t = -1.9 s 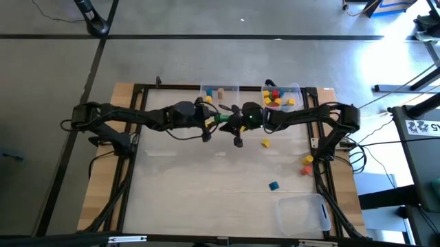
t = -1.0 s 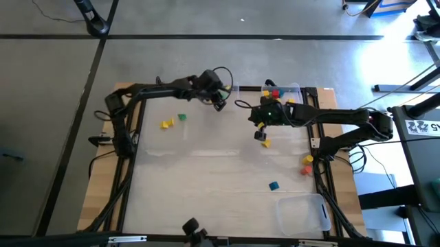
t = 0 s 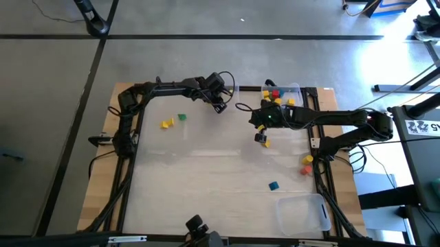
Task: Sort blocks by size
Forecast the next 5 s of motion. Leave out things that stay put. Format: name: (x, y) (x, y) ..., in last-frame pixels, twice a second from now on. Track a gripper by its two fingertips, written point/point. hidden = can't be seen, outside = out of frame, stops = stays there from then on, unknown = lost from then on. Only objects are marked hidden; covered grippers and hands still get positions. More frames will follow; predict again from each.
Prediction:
robot's left gripper: (217, 97)/(221, 102) (219, 91)/(223, 96) (212, 95)/(216, 102) (211, 101)/(215, 107) (212, 100)/(216, 107) (212, 100)/(216, 107) (212, 100)/(216, 107) (213, 102)/(216, 109) stops
robot's right gripper: (250, 122)/(250, 121) (254, 120)/(255, 120) (270, 123)/(270, 122) (301, 144)/(305, 138) (306, 156)/(310, 147) (308, 161)/(309, 152) (308, 161)/(310, 152) (309, 162)/(311, 153) (310, 162)/(311, 153) (311, 162)/(311, 157) (303, 151)/(302, 146)

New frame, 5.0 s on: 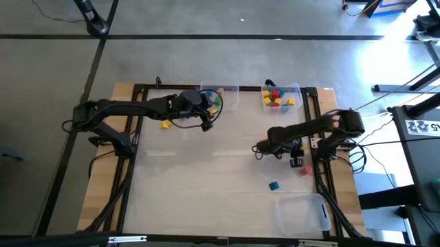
robot's left gripper: (215, 103)/(218, 111) (206, 107)/(209, 115) (194, 119)/(197, 126) (195, 121)/(198, 128) (195, 121)/(198, 128) (198, 119)/(200, 125) (200, 116)/(203, 123) stops
robot's right gripper: (303, 151)/(302, 146) (262, 125)/(263, 120) (230, 92)/(232, 88) (231, 92)/(234, 88) (231, 92)/(236, 85) (249, 111)/(252, 102) (281, 142)/(283, 134) (290, 155)/(293, 146) (305, 168)/(307, 159) (306, 174)/(308, 165) (308, 175)/(310, 168)

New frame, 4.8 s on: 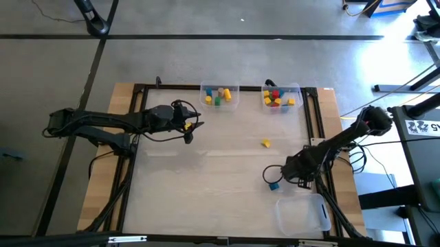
red cylinder: hidden hidden (247, 128) (238, 104) (230, 92) (228, 101) (228, 103) stops
green cube: hidden hidden hidden hidden hidden hidden hidden hidden (181, 117) hidden (214, 117)
robot's left gripper: (201, 115)/(204, 122) (201, 115)/(204, 122) (201, 115)/(204, 122) (200, 116)/(203, 123) (199, 115)/(202, 122) (193, 113)/(198, 122) (180, 110)/(185, 118) (180, 112)/(183, 121) (184, 116)/(185, 122) (190, 116)/(191, 119) (214, 118)/(214, 121)
robot's right gripper: (307, 175)/(309, 167) (307, 175)/(308, 169) (268, 151)/(270, 145) (238, 104)/(241, 100) (230, 91)/(234, 87) (229, 97)/(236, 88) (246, 136)/(248, 124) (249, 141)/(251, 131) (249, 142)/(251, 132) (247, 141)/(250, 131) (233, 131)/(235, 119)

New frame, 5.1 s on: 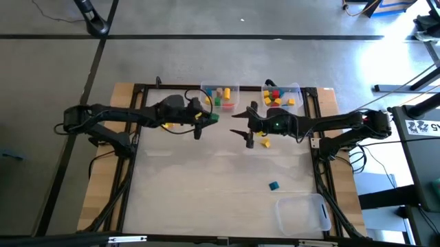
green cube: (214, 117) (219, 114) (221, 114) (222, 114) (222, 114) (222, 115) (222, 115) (223, 115) (231, 122) (256, 154) (283, 188)
robot's left gripper: (217, 117)/(217, 121) (222, 115)/(222, 118) (225, 114)/(225, 117) (226, 115)/(226, 118) (226, 116)/(226, 119) (226, 116)/(226, 119) (226, 116)/(226, 119) (225, 118)/(224, 125) (214, 114)/(214, 123) (208, 114)/(210, 122) (209, 116)/(210, 124)
robot's right gripper: (231, 130)/(232, 117) (224, 121)/(227, 108) (222, 118)/(225, 105) (221, 122)/(223, 108) (220, 123)/(223, 108) (219, 126)/(221, 111) (220, 121)/(220, 114) (220, 120)/(220, 115) (227, 122)/(227, 118) (256, 159)/(255, 155) (286, 194)/(287, 191)

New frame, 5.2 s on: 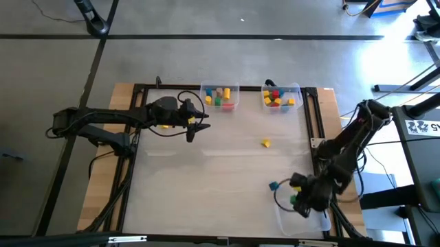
green cube: (294, 200) hidden hidden hidden hidden hidden hidden (307, 204) stops
yellow block: hidden hidden hidden hidden hidden hidden hidden (212, 139) (218, 158) (221, 163) (221, 162)
robot's left gripper: (209, 117)/(210, 126) (208, 117)/(210, 125) (188, 118)/(193, 127) (169, 116)/(175, 124) (171, 117)/(173, 128) (171, 124)/(172, 129) (186, 124)/(188, 129) (215, 135)/(214, 142) (222, 156)/(220, 163) (226, 158)/(224, 166) (226, 158)/(224, 165)
robot's right gripper: (295, 204)/(296, 202) (306, 210)/(310, 206) (303, 220)/(312, 213) (292, 211)/(298, 204) (289, 209)/(295, 202) (289, 209)/(294, 201) (289, 213)/(292, 205) (256, 173)/(261, 163) (232, 170)/(231, 159) (226, 171)/(221, 159) (218, 169)/(215, 158)

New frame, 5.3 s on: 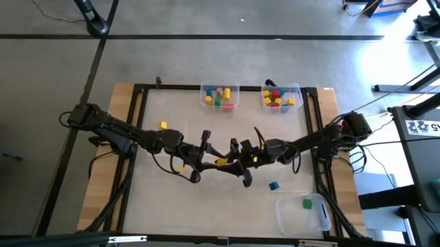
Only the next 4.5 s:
yellow block: (221, 162) (222, 162) (230, 167) (241, 174) (266, 189) hidden hidden hidden hidden hidden
robot's left gripper: (226, 158)/(224, 166) (226, 159)/(223, 167) (215, 146)/(213, 161) (186, 137)/(189, 149) (175, 130)/(181, 139) (174, 126)/(181, 135) (170, 127)/(178, 136) (161, 117)/(170, 124) (160, 118)/(163, 128) (160, 121)/(162, 129)
robot's right gripper: (216, 167)/(215, 161) (216, 166)/(215, 161) (217, 160)/(216, 156) (235, 181)/(233, 177) (276, 205)/(277, 202) (295, 207)/(298, 205) (298, 209)/(304, 205) (294, 208)/(302, 203) stops

